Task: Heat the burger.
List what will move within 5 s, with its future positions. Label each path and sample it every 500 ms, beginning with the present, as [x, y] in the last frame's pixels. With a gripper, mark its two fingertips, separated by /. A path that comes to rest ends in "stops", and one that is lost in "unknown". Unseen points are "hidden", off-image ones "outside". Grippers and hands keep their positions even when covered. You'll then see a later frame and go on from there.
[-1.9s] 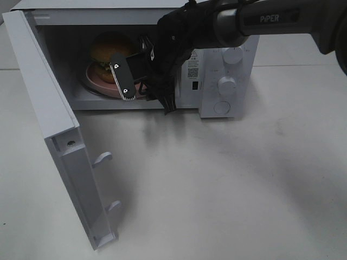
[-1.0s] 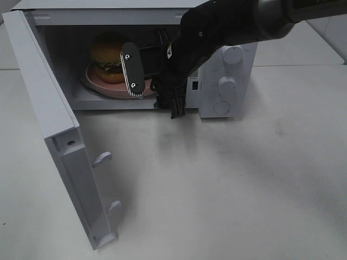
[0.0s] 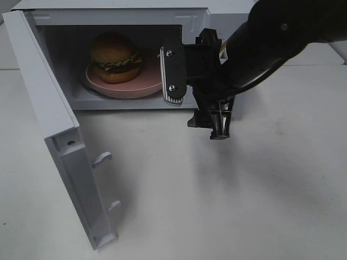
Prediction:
right gripper: [189, 123]/[191, 68] [215, 134]/[228, 96] [230, 140]/[250, 113] outside outside outside outside outside outside outside outside

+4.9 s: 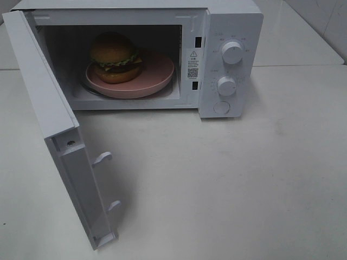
white microwave door: [57, 119] [57, 119] [57, 119] [57, 119] [57, 119] [57, 119] [57, 119] [64, 117] [101, 90] [112, 77] [115, 69]
left gripper: outside outside outside outside outside outside outside [36, 101]/[38, 105] [70, 88]/[72, 91] [100, 74]/[103, 77] [128, 63]/[132, 65]

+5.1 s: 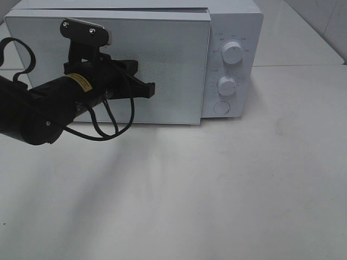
left gripper: [134, 63]/[137, 66] [149, 67]/[152, 69] [164, 70]/[168, 73] [163, 75]/[167, 78] [173, 113]/[177, 116] [157, 146]/[161, 148] outside outside outside outside outside

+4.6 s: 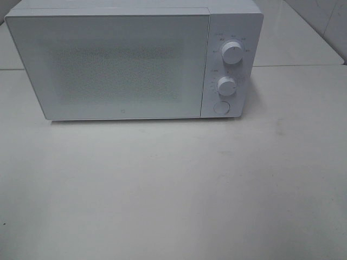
right gripper: outside outside outside outside outside outside outside outside outside [266, 83]/[284, 86] [245, 83]/[266, 86]

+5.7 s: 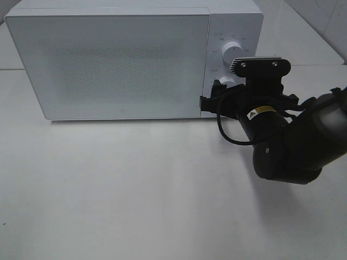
right gripper: [216, 83]/[241, 86] [216, 83]/[239, 85] [217, 83]/[237, 85] [217, 83]/[237, 85] [219, 80]/[235, 90] [222, 78]/[231, 93] [226, 77]/[227, 95] [228, 77]/[223, 95] [228, 77]/[223, 95] [229, 76]/[224, 102] [230, 77]/[235, 107]

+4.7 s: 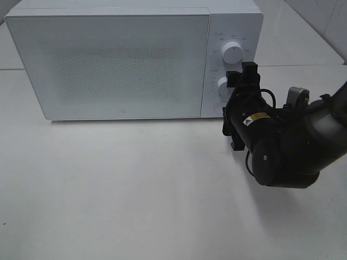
right gripper: [230, 75]/[225, 107] [229, 78]/[241, 107] [239, 129]/[252, 106] outside outside outside outside outside outside outside [312, 62]/[316, 55]

